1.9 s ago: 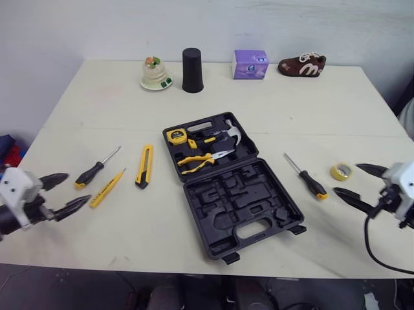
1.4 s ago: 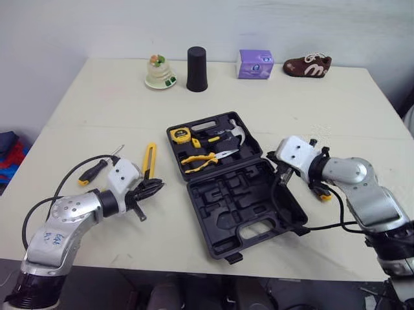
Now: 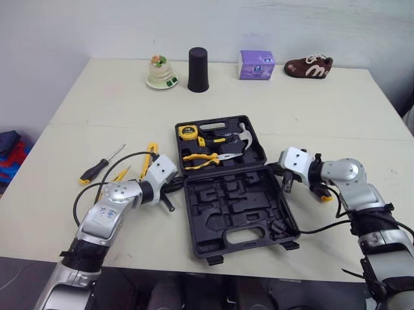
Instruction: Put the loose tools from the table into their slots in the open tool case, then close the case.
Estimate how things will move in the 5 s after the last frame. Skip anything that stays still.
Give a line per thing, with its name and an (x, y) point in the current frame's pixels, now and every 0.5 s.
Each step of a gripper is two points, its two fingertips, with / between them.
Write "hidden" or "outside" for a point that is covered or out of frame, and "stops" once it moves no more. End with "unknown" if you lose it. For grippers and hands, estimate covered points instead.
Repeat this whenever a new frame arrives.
black tool case: (232, 188) (234, 202) (233, 202) (234, 203) (228, 203) (227, 203) (229, 202) (231, 201) (234, 202) (231, 201) (230, 201)
black and yellow screwdriver: (101, 166) (102, 165) (100, 166) (100, 167) (92, 171) (91, 171) (94, 169) (103, 165) (155, 156) (225, 183) (220, 190)
yellow voltage tester pen: (112, 186) (113, 185) (111, 186) (110, 188) (103, 192) (103, 192) (105, 190) (107, 188) (111, 186) (107, 188) hidden
yellow utility knife: (149, 164) (151, 164) (149, 165) (148, 166) (142, 168) (140, 168) (143, 167) (145, 166) (149, 164) (147, 166) hidden
yellow tape roll: hidden (348, 175) (346, 175) (346, 175) (340, 171) (338, 171) (341, 171) (343, 172) (347, 175) (343, 172) (341, 172)
left gripper: (184, 178)/(186, 183) (185, 179)/(187, 184) (151, 172)/(158, 189) (30, 165)/(61, 182) outside (32, 180)/(57, 196) (73, 166)/(93, 180) (99, 165)/(108, 174) (151, 154)/(153, 167) (218, 181)/(217, 191) (217, 187)/(216, 195)
right gripper: (265, 167)/(267, 164) (279, 192)/(281, 187) (303, 194)/(311, 176) (383, 209)/(411, 184) outside (371, 197)/(403, 176) (292, 206)/(307, 168) (285, 204)/(300, 166) (301, 212)/(318, 177) (306, 227)/(321, 193) (304, 227)/(320, 193)

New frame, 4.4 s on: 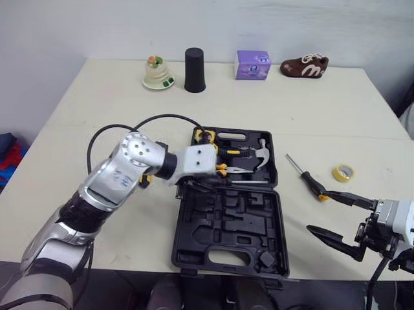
black and yellow screwdriver: (226, 182) (221, 189) (217, 194) (216, 196) (217, 196) (216, 198) (214, 200) stops
yellow voltage tester pen: (107, 188) hidden hidden (106, 189) (108, 188) (109, 191) (106, 195) (104, 196) (103, 197) hidden hidden
yellow utility knife: (147, 166) hidden hidden hidden (146, 167) (146, 170) (144, 172) stops
left gripper: (219, 180)/(217, 190) (218, 186)/(216, 195) (219, 189)/(217, 200) (225, 183)/(224, 203) (220, 192)/(220, 195) (219, 196)/(218, 200) (167, 176)/(175, 195) (53, 183)/(76, 200) (41, 175)/(70, 190) (137, 162)/(155, 190) (189, 167)/(198, 204)
right gripper: (307, 227)/(321, 193) (305, 227)/(320, 193) (303, 226)/(320, 192) (302, 223)/(321, 189) (303, 226)/(322, 193) (303, 226)/(321, 193) (357, 223)/(377, 195) outside (386, 203)/(413, 184) (342, 202)/(367, 186) (308, 202)/(331, 188)

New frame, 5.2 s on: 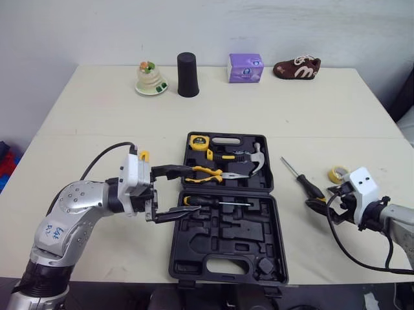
black tool case: (228, 207) (228, 207) (226, 206) (226, 205) (225, 204) (224, 204) (219, 204) (214, 204) (219, 206) (214, 206) (213, 204)
black and yellow screwdriver: (214, 202) (214, 202) (212, 202) (211, 201) (210, 200) (210, 200) (204, 200) (200, 200) (205, 202) (200, 202) (197, 201)
black and yellow screwdriver: (305, 183) (306, 174) (265, 194) (236, 215) (235, 213) (234, 211) (229, 210) (225, 210) (231, 213) (227, 212) (224, 211)
yellow voltage tester pen: hidden hidden (101, 197) (101, 196) (101, 196) (100, 196) (95, 199) (89, 201) (90, 202) (84, 207) (82, 208)
yellow utility knife: (141, 173) (141, 173) (139, 172) (138, 171) (137, 172) (137, 172) (131, 174) (126, 176) (129, 176) (123, 178) (120, 179)
yellow tape roll: (338, 175) (338, 175) hidden (338, 171) (336, 170) (334, 169) (324, 168) (316, 166) (325, 168) (318, 165) (315, 163)
left gripper: (193, 170)/(201, 208) (197, 181)/(201, 222) (184, 192)/(181, 233) (179, 201)/(175, 240) (179, 201)/(176, 240) (179, 201)/(177, 240) (178, 202)/(176, 240) (156, 202)/(160, 235) (54, 195)/(80, 212) (5, 193)/(37, 202) (38, 194)/(65, 204)
right gripper: (305, 202)/(327, 189) (309, 189)/(322, 180) (269, 202)/(272, 191) (236, 218)/(237, 211) (234, 216)/(235, 209) (231, 214)/(232, 206) (225, 213)/(226, 207) (219, 212)/(220, 209) outside outside (314, 180)/(336, 150)

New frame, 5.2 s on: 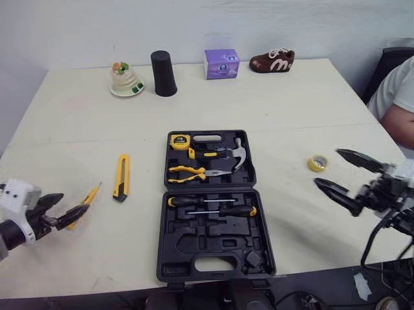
black and yellow screwdriver: (199, 201) (205, 201) (206, 201) (205, 201) (204, 200) (206, 199) (206, 199) (206, 198) (206, 199) (203, 200) (202, 202)
yellow voltage tester pen: (83, 207) (90, 201) (147, 197) (192, 205) (199, 220) (202, 220) (201, 220) (201, 220) (201, 220) (198, 221) (197, 224)
yellow utility knife: (122, 178) (129, 174) (131, 174) (130, 174) (130, 174) (132, 173) (132, 172) (133, 172) (133, 173) (131, 177) (128, 179)
yellow tape roll: (318, 163) (328, 168) (329, 169) (327, 168) (326, 168) (329, 169) (329, 169) (329, 169) (328, 169) (322, 168) (321, 168)
left gripper: (63, 194)/(89, 206) (79, 203)/(94, 209) (138, 196)/(138, 207) (180, 202)/(176, 215) (189, 216)/(187, 226) (196, 216)/(195, 225) (201, 215)/(198, 222) (205, 215)/(202, 220) (208, 219)/(207, 223) (205, 220)/(205, 224) (136, 182)/(145, 200)
right gripper: (314, 180)/(336, 150) (261, 209)/(268, 166) (280, 223)/(288, 182) (291, 233)/(300, 193) (287, 232)/(297, 192) (287, 233)/(297, 193) (289, 236)/(299, 196) (291, 239)/(300, 199) (293, 239)/(303, 201) (298, 234)/(310, 199) (354, 227)/(376, 198)

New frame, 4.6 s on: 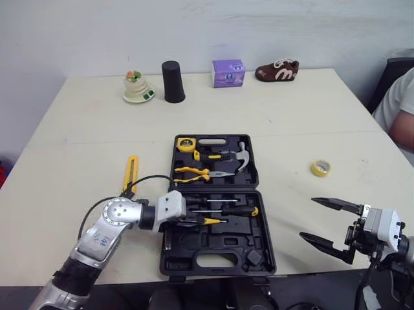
yellow utility knife: (130, 178) (127, 179) (125, 180) (123, 180) (127, 178) (131, 175) (149, 176) (193, 200) (224, 240) (223, 247) (219, 245)
yellow tape roll: (320, 168) (322, 169) (319, 167) (319, 167) (324, 169) (325, 171) stops
left gripper: (204, 220)/(204, 223) (119, 172)/(131, 194) (56, 185)/(82, 195) (24, 188)/(59, 190) (99, 165)/(128, 171) (121, 179)/(143, 181) (140, 182)/(152, 185) (183, 195)/(187, 212) (216, 229)/(208, 249) (209, 245)/(213, 257) (212, 230)/(211, 257)
right gripper: (299, 233)/(311, 199) (367, 225)/(392, 198) (390, 217)/(404, 192) (389, 205)/(399, 181) (309, 187)/(331, 155) (287, 198)/(303, 162) (284, 206)/(299, 168) (301, 226)/(315, 189) (314, 258)/(322, 216) (311, 265)/(318, 220) (308, 261)/(315, 217)

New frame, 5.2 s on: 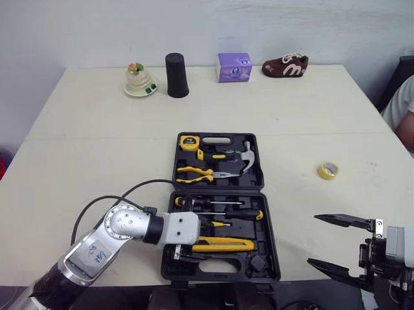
black and yellow screwdriver: (206, 202) (207, 202) (206, 201) (205, 203) (204, 205) (203, 206) (198, 204) (198, 203) (199, 202) stops
black and yellow screwdriver: (232, 214) (233, 214) (232, 214) (231, 215) (231, 216) (230, 218) (224, 214) (225, 214) (226, 212) (225, 210) (224, 209)
yellow tape roll: (328, 170) (329, 170) (328, 170) (328, 171) (327, 172) (327, 172) (318, 168) (319, 165) (320, 166) (317, 168) (315, 169)
left gripper: (213, 224)/(211, 257) (228, 227)/(222, 259) (221, 248)/(219, 254) (165, 226)/(173, 234) (108, 205)/(128, 215) (52, 183)/(82, 196) (79, 159)/(106, 177) (144, 150)/(160, 180) (185, 155)/(193, 192) (191, 161)/(198, 200) (197, 165)/(202, 207)
right gripper: (307, 260)/(314, 216) (306, 258)/(313, 216) (306, 259)/(314, 217) outside outside outside (381, 191)/(413, 170) (344, 182)/(364, 159) (317, 176)/(326, 154) (314, 176)/(320, 160) (310, 176)/(315, 164)

